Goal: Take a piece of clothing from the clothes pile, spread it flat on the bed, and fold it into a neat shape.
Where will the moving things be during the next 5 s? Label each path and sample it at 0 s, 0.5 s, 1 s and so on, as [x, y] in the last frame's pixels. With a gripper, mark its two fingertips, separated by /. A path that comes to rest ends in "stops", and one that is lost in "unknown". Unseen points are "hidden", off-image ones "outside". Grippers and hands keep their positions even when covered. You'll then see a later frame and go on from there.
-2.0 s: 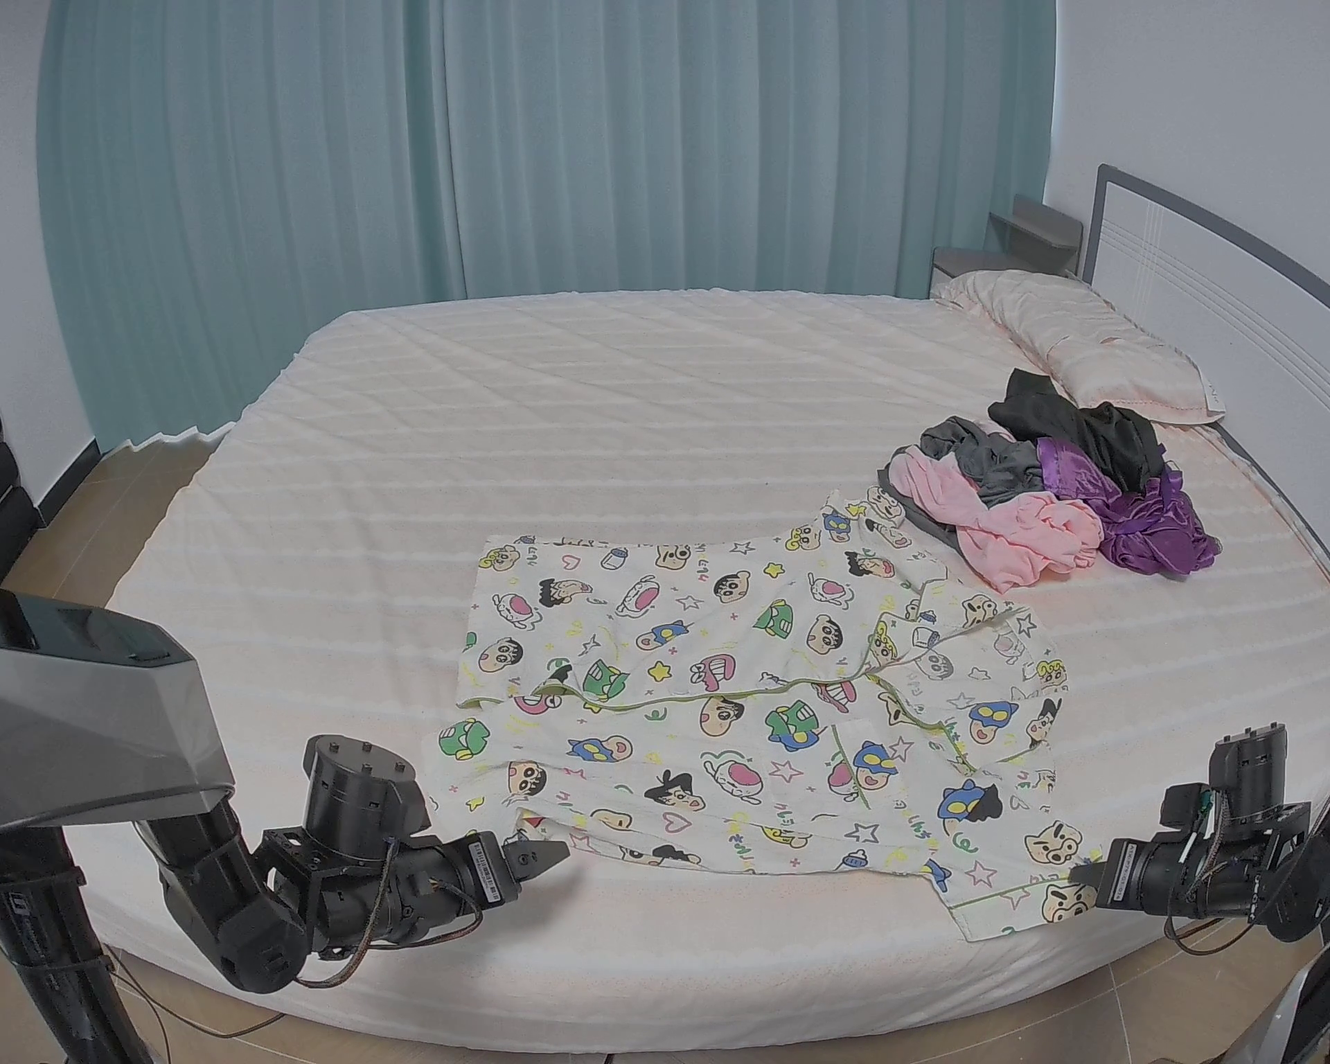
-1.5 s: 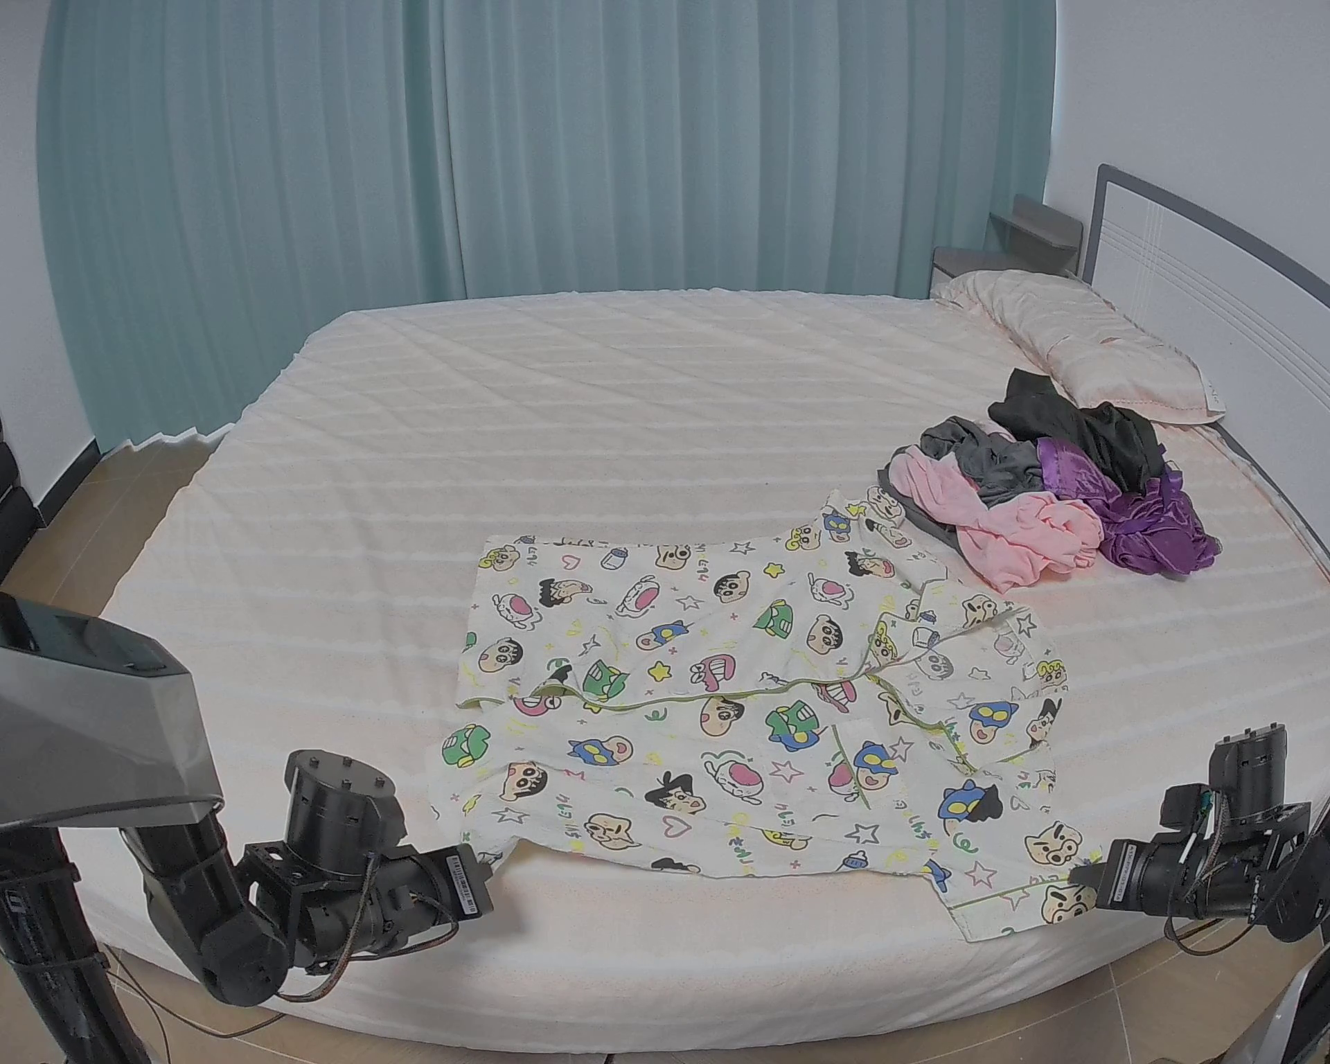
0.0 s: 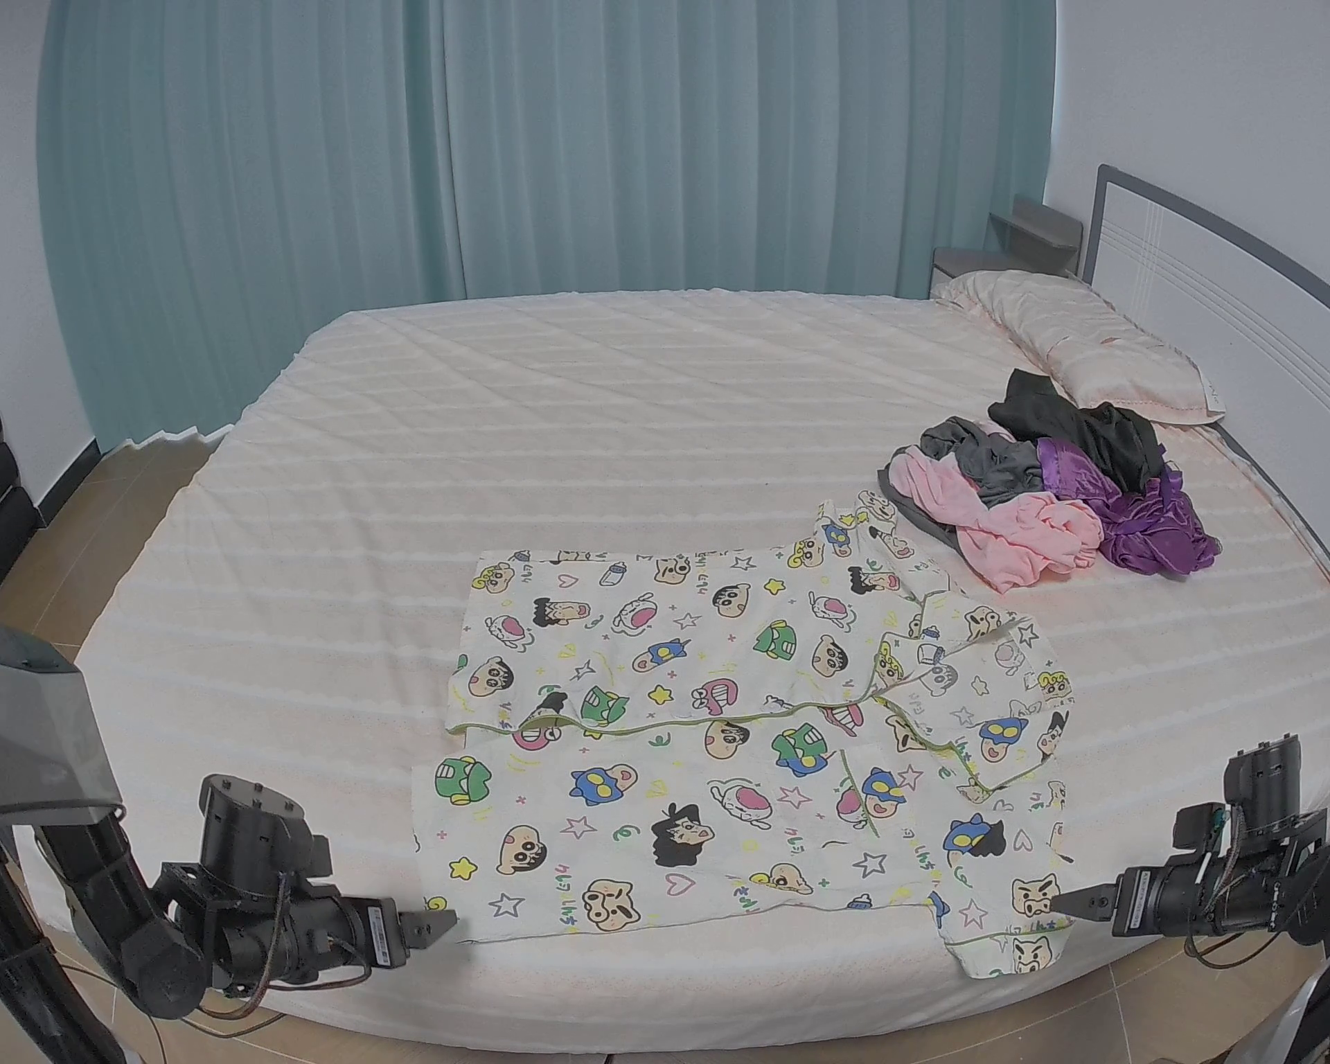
robot's left gripper: [353, 908]/[449, 914] [371, 793]/[452, 757] [403, 777]/[473, 744] [468, 793]/[473, 791] [537, 847]/[543, 847] [520, 887]/[626, 887] [522, 886]/[632, 881] [500, 846]/[602, 812] [498, 840]/[584, 806] [558, 822]/[564, 821] [482, 824]/[561, 794]

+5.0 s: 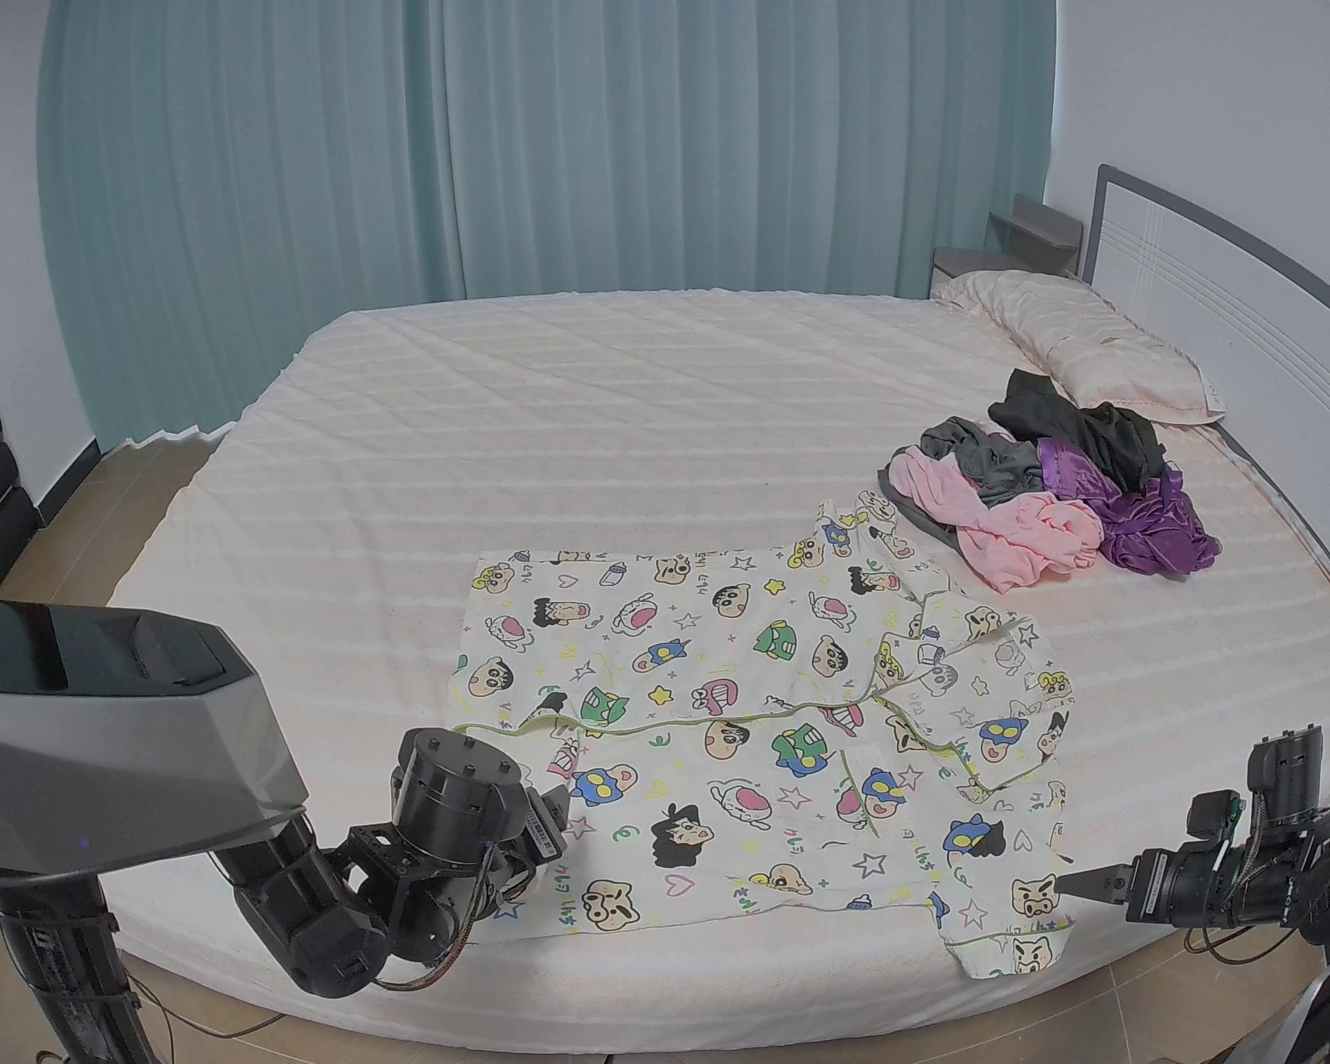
robot's left gripper: [482, 824]/[561, 794] [490, 822]/[586, 783] [533, 816]/[539, 813] [567, 830]/[573, 828] [584, 849]/[596, 846] [563, 861]/[667, 832] [552, 852]/[653, 815] [556, 848]/[653, 810] [611, 873]/[712, 842] [620, 880]/[721, 849] [549, 862]/[644, 820]

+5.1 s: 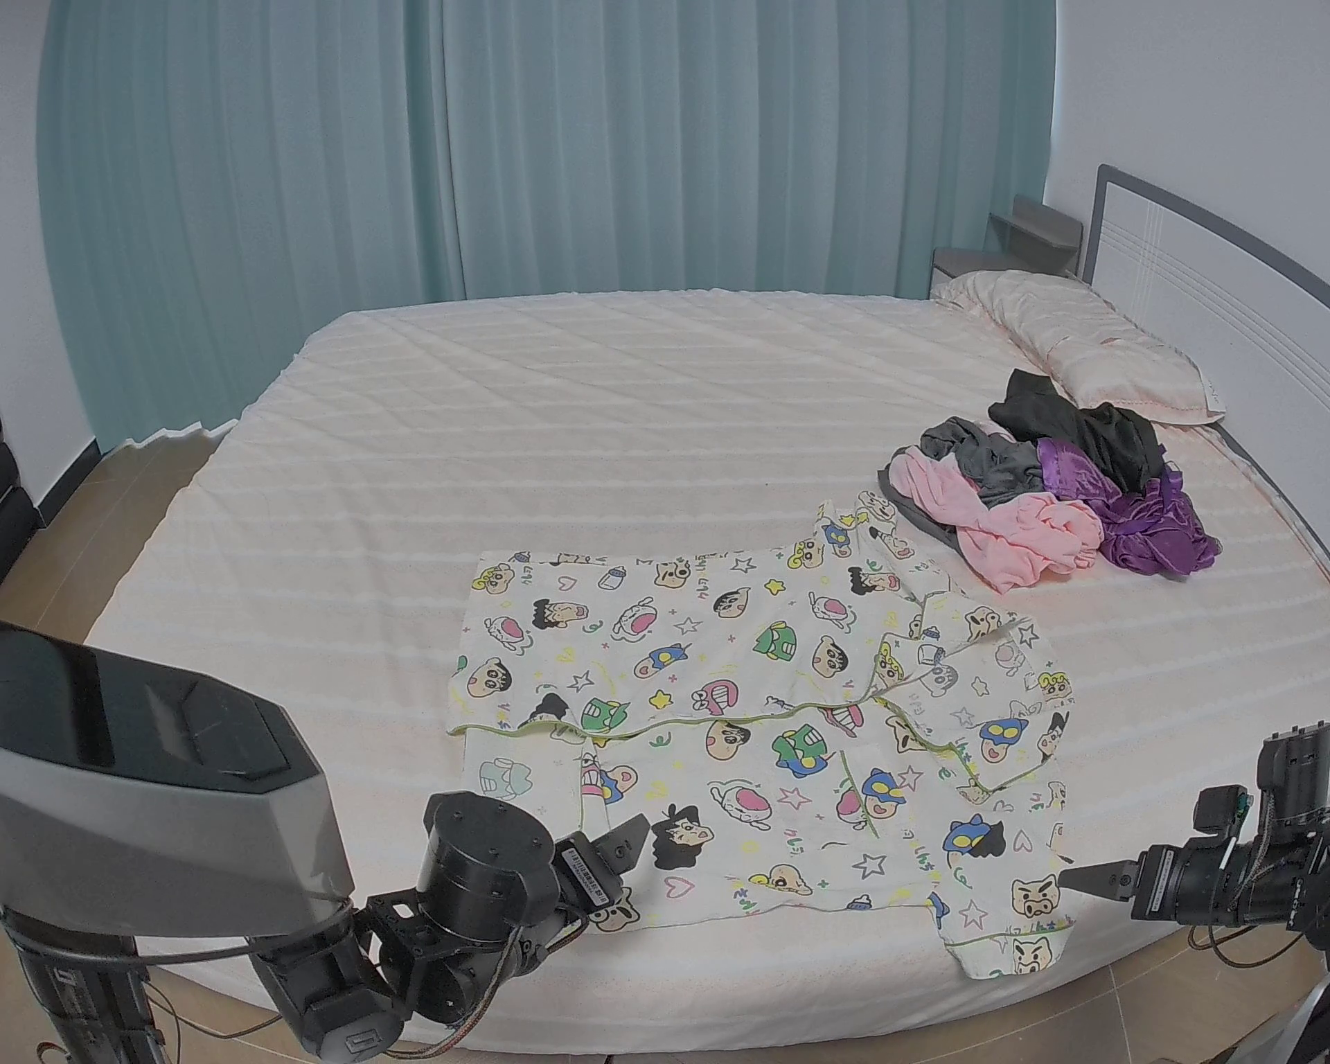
robot's left gripper: [545, 865]/[638, 822] [559, 864]/[645, 816] [571, 871]/[645, 830] [601, 860]/[606, 857] [575, 880]/[619, 857] [560, 883]/[644, 836] [602, 855]/[607, 852] [592, 863]/[606, 855] [565, 867]/[645, 813] [579, 855]/[658, 800] [545, 869]/[638, 832]

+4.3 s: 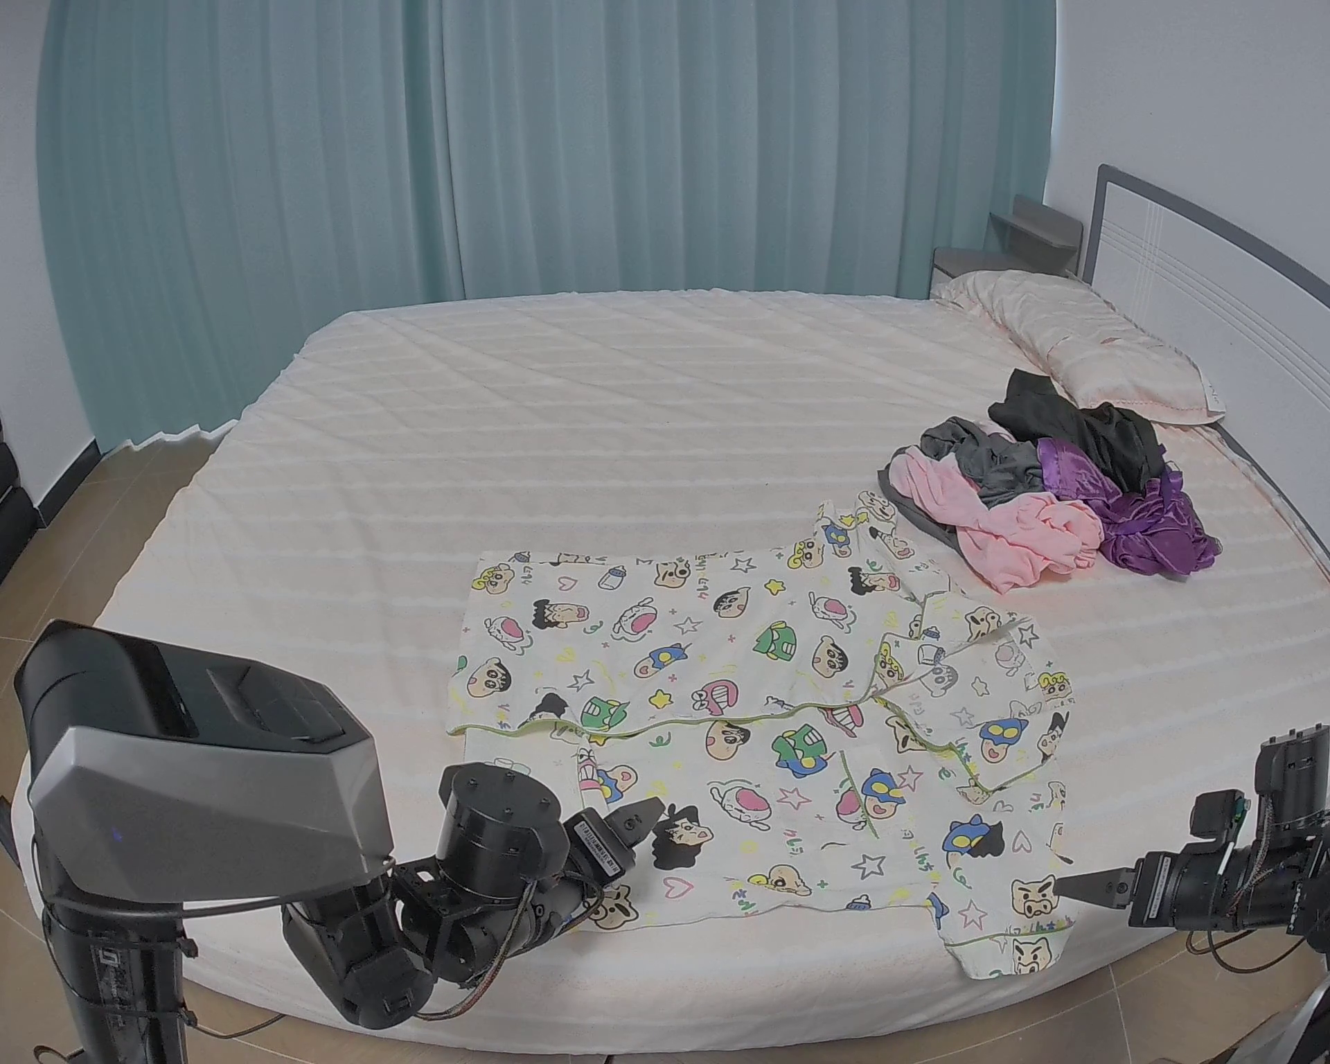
robot's left gripper: [576, 859]/[655, 805] [558, 865]/[646, 820] [560, 838]/[654, 798] [571, 843]/[662, 805] [585, 856]/[673, 818] [590, 842]/[672, 790] [602, 847]/[683, 796] [597, 865]/[678, 816] [602, 866]/[682, 815] [600, 847]/[679, 795] [616, 838]/[622, 835]

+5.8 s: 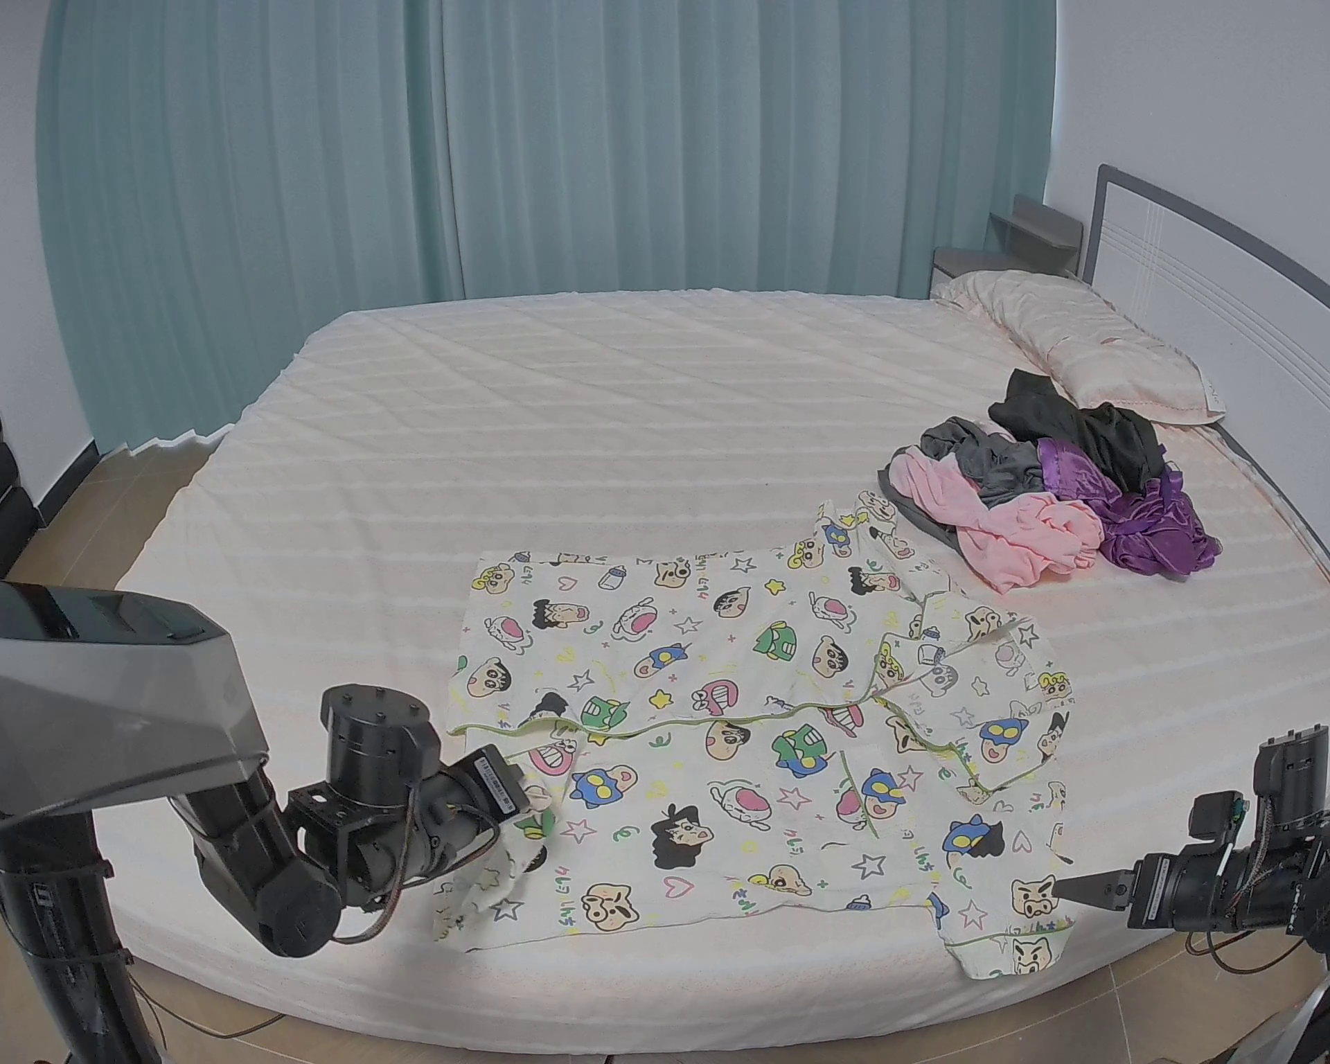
robot's left gripper: [514, 775]/[519, 772] [449, 751]/[453, 749] [446, 732]/[450, 730] [404, 732]/[470, 697] [406, 681]/[472, 638] [440, 654]/[503, 613] [465, 645]/[505, 619] [467, 622]/[470, 620] [432, 616]/[436, 614] [419, 621]/[446, 610] [373, 642]/[443, 598]

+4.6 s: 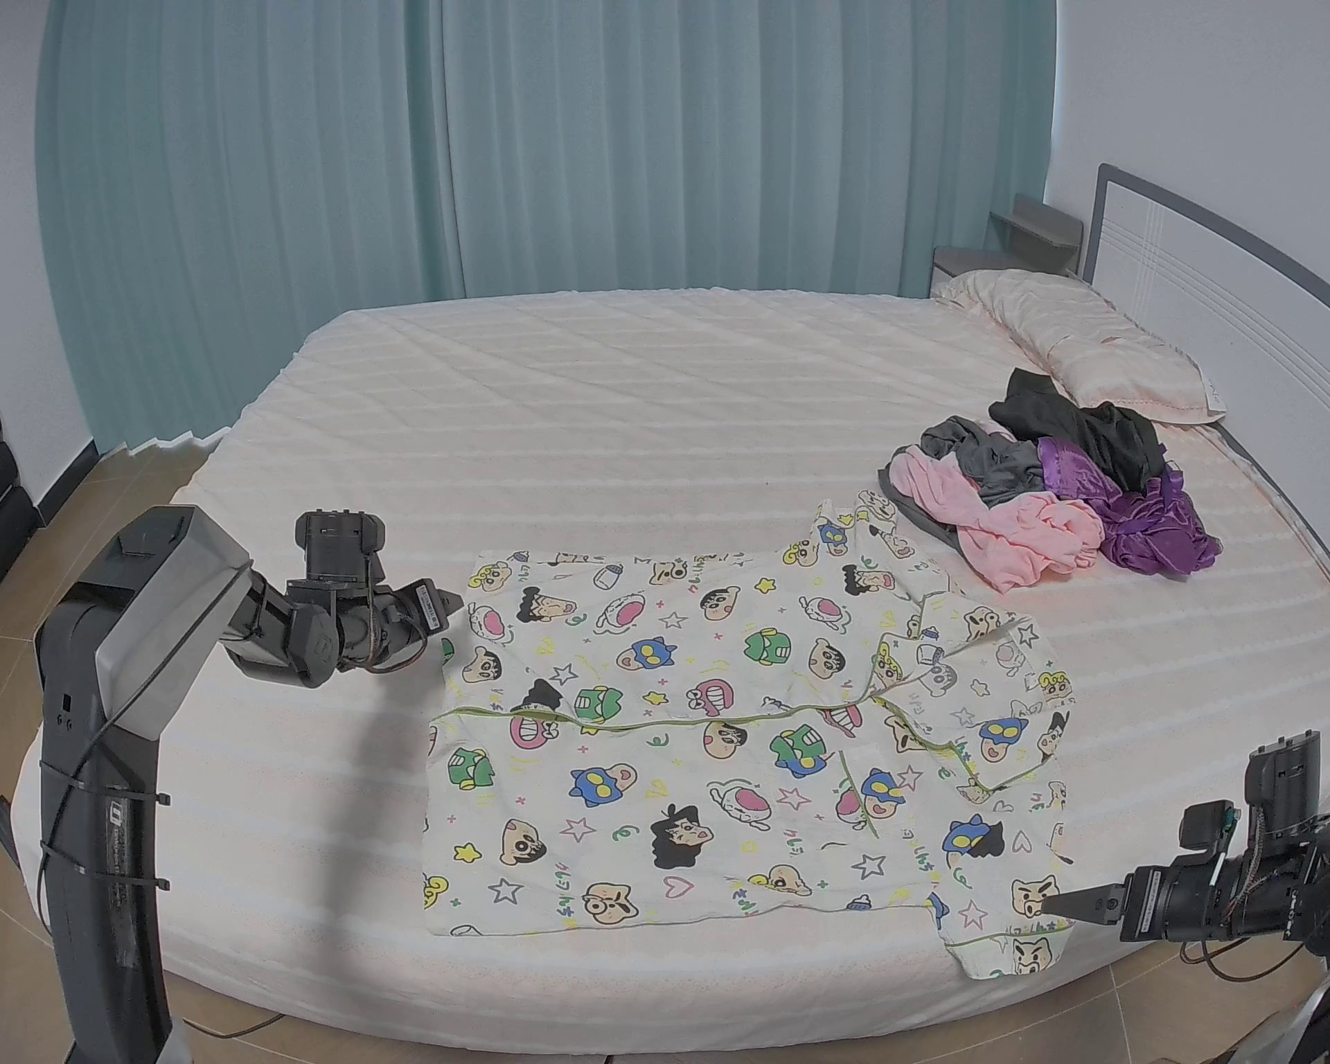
white cartoon-print shirt: [752, 740] [752, 740] [752, 729] [750, 713] [736, 711] [708, 720] [700, 759] [703, 800] stops
robot's left gripper: [403, 628]/[456, 604] [369, 660]/[441, 615] [364, 756]/[435, 708] [403, 848]/[475, 794] [415, 860]/[490, 807] [419, 861]/[490, 802] [419, 861]/[489, 800] [415, 868]/[486, 808] [416, 883]/[487, 824] [419, 892]/[492, 836] [419, 892]/[491, 836]
robot's right gripper: [1047, 902]/[1109, 905] [1049, 898]/[1111, 903] [1052, 891]/[1112, 899] [1056, 866]/[1111, 883] [1053, 832]/[1103, 866] [1035, 800]/[1085, 837] [975, 667]/[1036, 716] [915, 602]/[986, 632] [876, 616]/[944, 630] [907, 620]/[912, 621] [911, 614]/[933, 622]

